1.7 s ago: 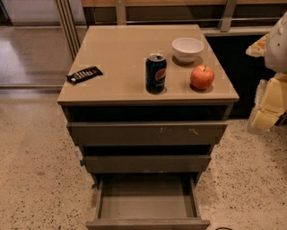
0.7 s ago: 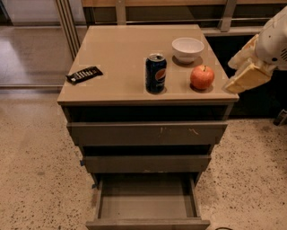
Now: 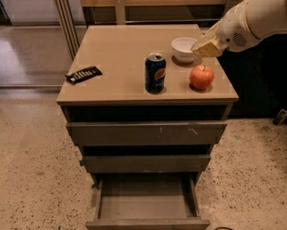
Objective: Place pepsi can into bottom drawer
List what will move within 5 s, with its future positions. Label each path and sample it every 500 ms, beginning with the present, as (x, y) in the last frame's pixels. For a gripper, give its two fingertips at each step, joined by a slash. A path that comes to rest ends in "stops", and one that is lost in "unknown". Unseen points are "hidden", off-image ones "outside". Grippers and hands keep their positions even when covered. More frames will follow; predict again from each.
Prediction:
blue pepsi can: (156, 74) (156, 74) (156, 74) (156, 74) (156, 74) (156, 74) (156, 74) (155, 74) (155, 75) (155, 76) (154, 79)
robot gripper: (191, 49)/(196, 44) (191, 50)/(196, 45) (186, 53)/(191, 47) (173, 74)/(188, 43) (162, 84)/(180, 45) (151, 88)/(168, 50) (145, 86)/(159, 53) (144, 83)/(155, 56) (144, 81)/(154, 58) (145, 80)/(153, 61) (144, 84)/(151, 64)

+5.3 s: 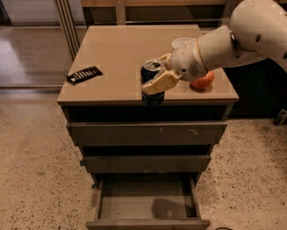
blue pepsi can: (153, 83) (152, 86) (148, 93) (154, 127) (164, 178) (164, 181) (161, 186) (159, 192) (158, 195) (159, 198) (159, 200)
robot gripper: (143, 89)/(150, 66) (141, 92)/(148, 68) (137, 101)/(145, 74) (144, 136)/(150, 110) (154, 186)/(159, 164) (155, 189)/(158, 167) (153, 195)/(155, 174) (151, 199)/(153, 180) (151, 202)/(153, 184) (152, 205)/(154, 188) (153, 208)/(154, 191)

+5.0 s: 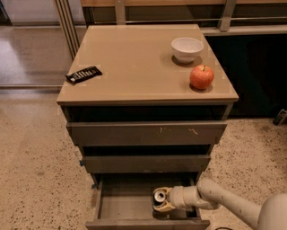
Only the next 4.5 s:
blue pepsi can: (159, 200) (158, 200) (156, 200) (154, 197) (152, 196) stops
robot gripper: (153, 208)/(154, 191) (152, 208)/(153, 191) (151, 208)/(152, 191) (148, 204)/(149, 188) (147, 203)/(148, 188) (146, 202)/(147, 187) (146, 202)/(147, 187) (147, 204)/(147, 185) (150, 209)/(149, 181) (152, 213)/(151, 178)

